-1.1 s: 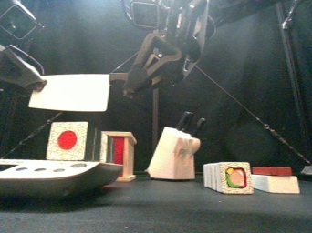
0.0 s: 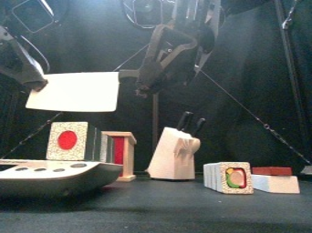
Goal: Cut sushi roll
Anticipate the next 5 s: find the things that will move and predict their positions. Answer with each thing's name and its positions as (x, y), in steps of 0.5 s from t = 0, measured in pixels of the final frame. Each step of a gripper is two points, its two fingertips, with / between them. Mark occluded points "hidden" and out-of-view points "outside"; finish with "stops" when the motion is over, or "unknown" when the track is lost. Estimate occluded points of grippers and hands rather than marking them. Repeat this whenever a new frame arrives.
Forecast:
toy cleaver with white blade and dark handle: (83, 90) (84, 99) (83, 89) (84, 81) (87, 75) (88, 72) (87, 74) (85, 88) (84, 98) (82, 101) (81, 100)
left gripper: (42, 88)/(39, 85) (42, 98)/(39, 96) (39, 90)/(37, 88) (42, 78)/(39, 76) (50, 67)/(47, 65) (57, 61)/(54, 59) (53, 64)/(50, 62) (46, 83)/(43, 81) (41, 96)/(38, 94) (38, 100)/(36, 98) (38, 97)/(35, 94)
right gripper: (140, 93)/(143, 95) (138, 100)/(141, 102) (140, 90)/(143, 92) (139, 84)/(142, 86) (138, 81)/(141, 83) (135, 83)/(138, 85) (137, 84)/(140, 86) (141, 92)/(144, 94) (142, 99)/(145, 101) (141, 102)/(144, 104) (138, 101)/(141, 103)

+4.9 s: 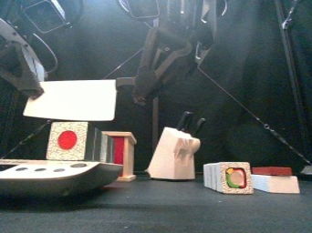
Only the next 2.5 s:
toy cleaver with white blade and dark handle: (81, 99) (80, 103) (79, 105) (78, 115) (75, 128) (73, 136)
left gripper: (38, 96)/(36, 93) (37, 100)/(35, 98) (36, 104)/(34, 101) (34, 113)/(31, 111) (30, 127)/(28, 124) (28, 135)/(26, 132)
right gripper: (138, 101)/(141, 103) (137, 104)/(140, 106) (137, 106)/(140, 108) (137, 116)/(140, 118) (135, 129)/(138, 131) (135, 138)/(137, 140)

